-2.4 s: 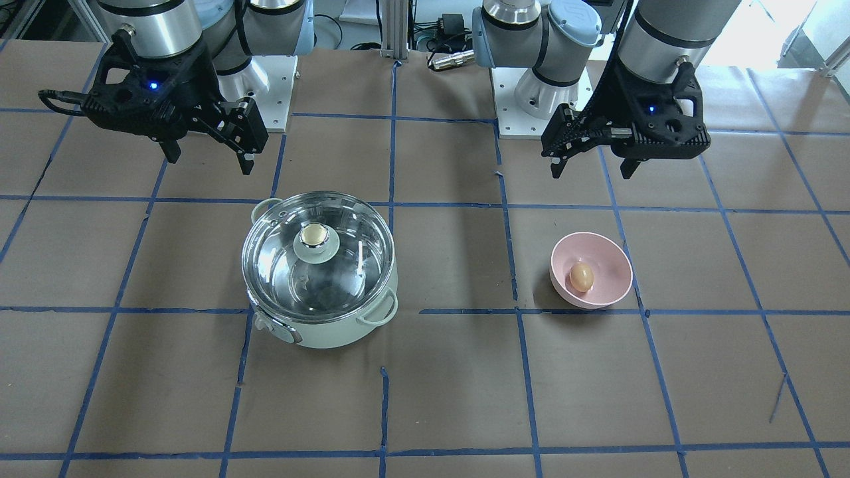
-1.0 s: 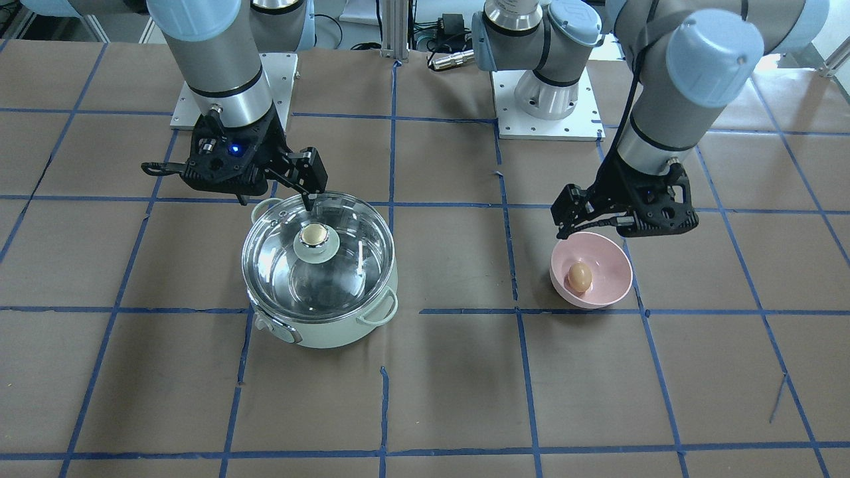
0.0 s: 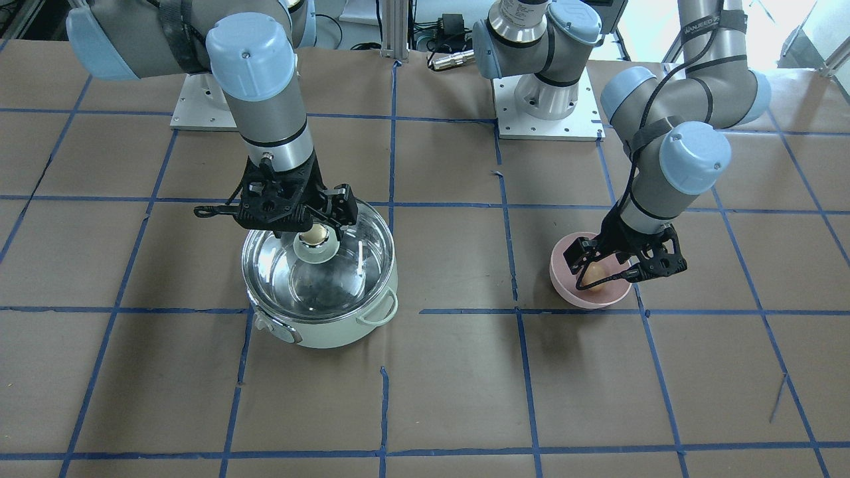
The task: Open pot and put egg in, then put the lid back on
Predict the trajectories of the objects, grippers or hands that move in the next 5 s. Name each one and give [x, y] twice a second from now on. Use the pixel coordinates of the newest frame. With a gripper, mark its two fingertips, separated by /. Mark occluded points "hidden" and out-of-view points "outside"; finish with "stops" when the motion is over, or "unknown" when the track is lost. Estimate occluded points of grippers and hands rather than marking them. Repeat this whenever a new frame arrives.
glass pot lid: [319, 255] [319, 255] [319, 255] [302, 256] [264, 257] [227, 258] [193, 258] [166, 257] [138, 255] stops
robot's left gripper: [616, 261]/[573, 270] [613, 261]/[571, 270] [606, 264]/[564, 268] [606, 272]/[564, 273] [605, 277]/[563, 276] [605, 283]/[563, 282] [604, 283]/[563, 282] [603, 283]/[562, 281] [596, 279]/[556, 277] [593, 280]/[555, 278] [588, 280]/[558, 279]
robot's right gripper: [341, 236]/[286, 234] [341, 240]/[291, 239] [340, 242]/[294, 240] [332, 244]/[303, 243] [324, 245]/[293, 244] [281, 249]/[247, 245] [199, 243]/[164, 238] [163, 243]/[127, 238] [146, 242]/[110, 237] stops

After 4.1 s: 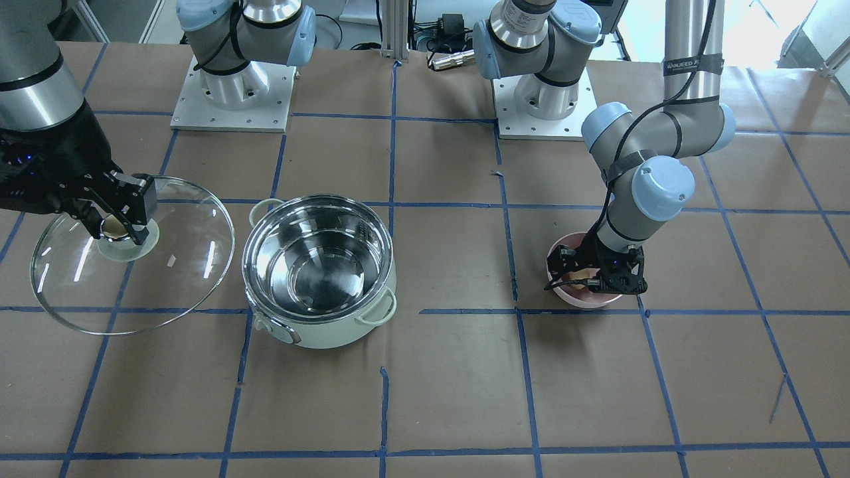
glass pot lid: [133, 255] [134, 255] [135, 255] [135, 255] [138, 255] [141, 255] [136, 253] [123, 247] [110, 242] stops
brown egg: [582, 276] [582, 276] [583, 276] [583, 276] [586, 276] [587, 273] [556, 265] [482, 267] [407, 269] [363, 274] [346, 282]
robot's left gripper: [595, 279]/[555, 277] [593, 280]/[556, 278] [588, 281]/[559, 279] [584, 281]/[562, 280] [588, 282]/[565, 281] [600, 274]/[576, 273] [574, 265]/[548, 264] [488, 260]/[459, 262] [411, 272]/[383, 276] [367, 277]/[339, 282] [348, 282]/[321, 287]
robot's right gripper: [146, 241]/[110, 237] [147, 241]/[111, 236] [147, 241]/[111, 236] [148, 241]/[112, 236] [151, 241]/[115, 237] [152, 241]/[116, 237] [152, 241]/[116, 237] [147, 239]/[110, 235] [121, 230]/[85, 224] stops

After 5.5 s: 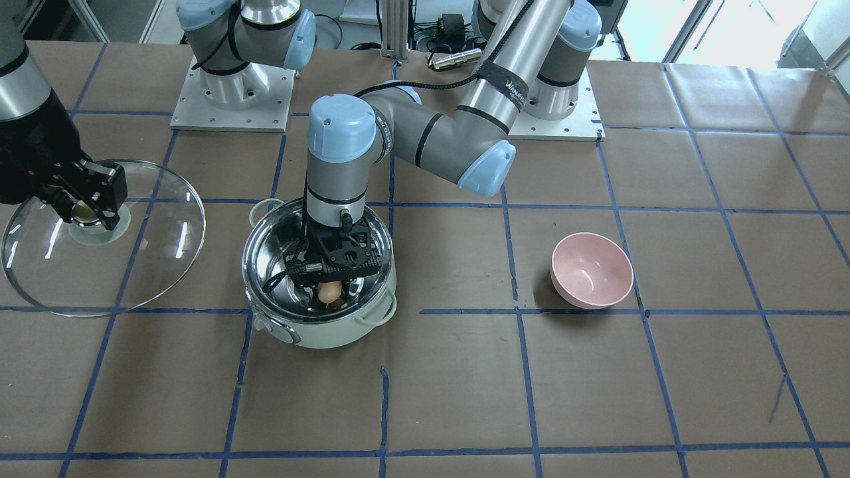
glass pot lid: [104, 239] [105, 239] [123, 237] [185, 231] [274, 231] [314, 240] [322, 241] [321, 245] [320, 250] stops
brown egg: [329, 289] [332, 300] [333, 307] stops
robot's left gripper: [342, 293]/[315, 298] [342, 295]/[308, 301] [373, 283]/[318, 292] [496, 231]/[435, 237] [599, 159]/[536, 159] [618, 146]/[555, 145] stops
robot's right gripper: [117, 227]/[81, 221] [118, 227]/[81, 221] [125, 225]/[89, 220] [193, 218]/[160, 213] [294, 219]/[264, 212] [325, 229]/[296, 222] [335, 230]/[306, 225] [336, 235]/[307, 231] [332, 239]/[303, 236] [333, 246]/[304, 243] [329, 248]/[300, 245]

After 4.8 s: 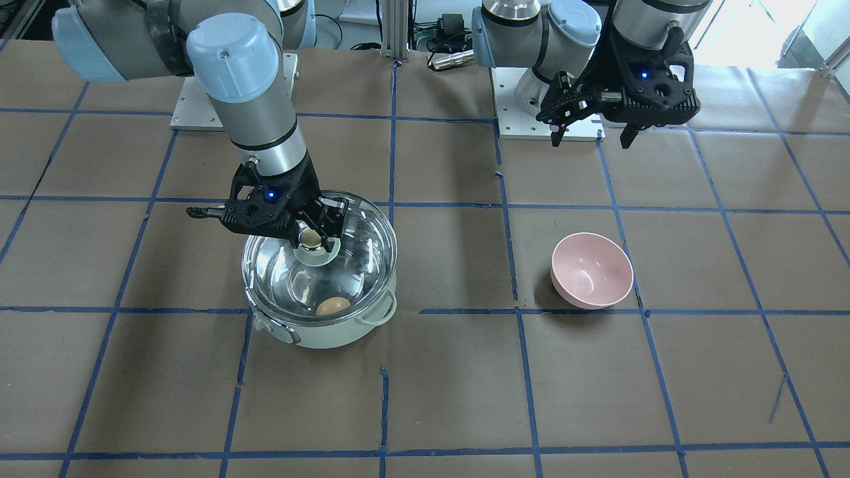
robot's right gripper: [332, 247]/[303, 244] [328, 247]/[299, 244] [327, 246]/[299, 243] [328, 245]/[299, 241] [328, 243]/[300, 239] [329, 242]/[301, 238] [329, 242]/[301, 237] [328, 242]/[300, 238] [336, 242]/[292, 235] [313, 248]/[257, 239] [247, 217]/[184, 208]

